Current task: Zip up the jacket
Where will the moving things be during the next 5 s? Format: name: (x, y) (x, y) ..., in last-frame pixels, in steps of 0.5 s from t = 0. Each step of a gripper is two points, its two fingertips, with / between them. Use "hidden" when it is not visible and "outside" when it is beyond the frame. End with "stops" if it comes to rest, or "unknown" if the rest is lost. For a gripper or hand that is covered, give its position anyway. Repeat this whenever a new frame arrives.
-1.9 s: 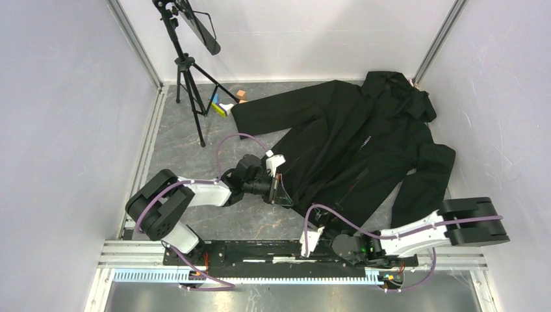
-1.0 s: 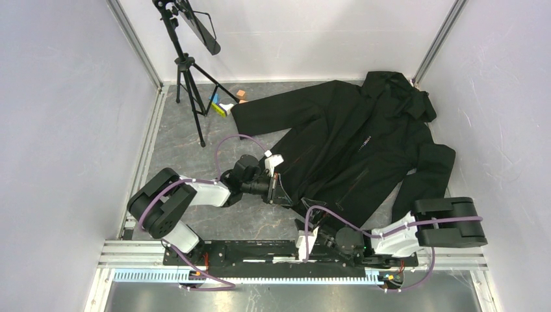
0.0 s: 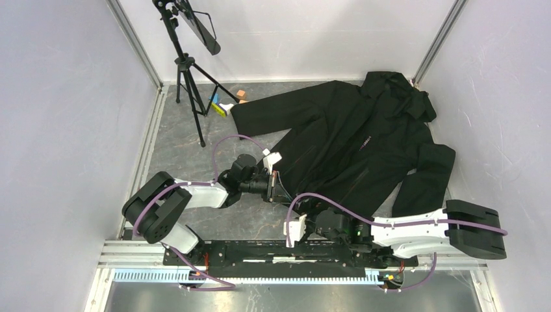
robot's right gripper: (295, 217)/(296, 195) (296, 207)/(301, 187) (298, 205)/(302, 191) (298, 205)/(301, 194) (299, 202)/(301, 196) (301, 199)/(301, 199) (300, 199)/(300, 199) (302, 194)/(302, 194) (301, 200)/(301, 200) stops

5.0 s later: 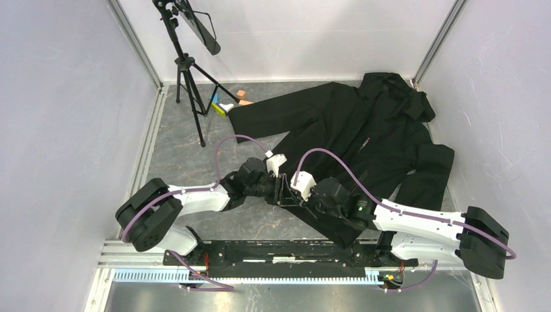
robot's right gripper: (301, 201)/(301, 201) (302, 198)/(302, 198) (301, 205)/(301, 204) (299, 209)/(302, 201) (299, 208)/(302, 200) (295, 212)/(300, 200) (294, 213)/(299, 200) (297, 210)/(301, 201) (297, 210)/(299, 204) (297, 209)/(297, 208) (306, 196)/(306, 196)

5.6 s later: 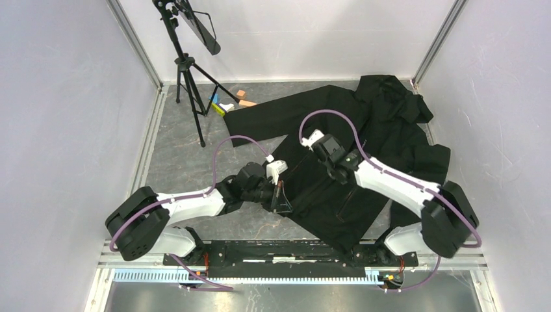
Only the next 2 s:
robot's left gripper: (292, 209)/(292, 209) (287, 214)/(287, 214) (282, 216)/(282, 216) (277, 213)/(285, 215) (261, 187)/(280, 195)
robot's right gripper: (349, 159)/(349, 159) (378, 118)/(378, 118) (398, 89)/(398, 89) (374, 94)/(391, 83) (339, 121)/(365, 112)

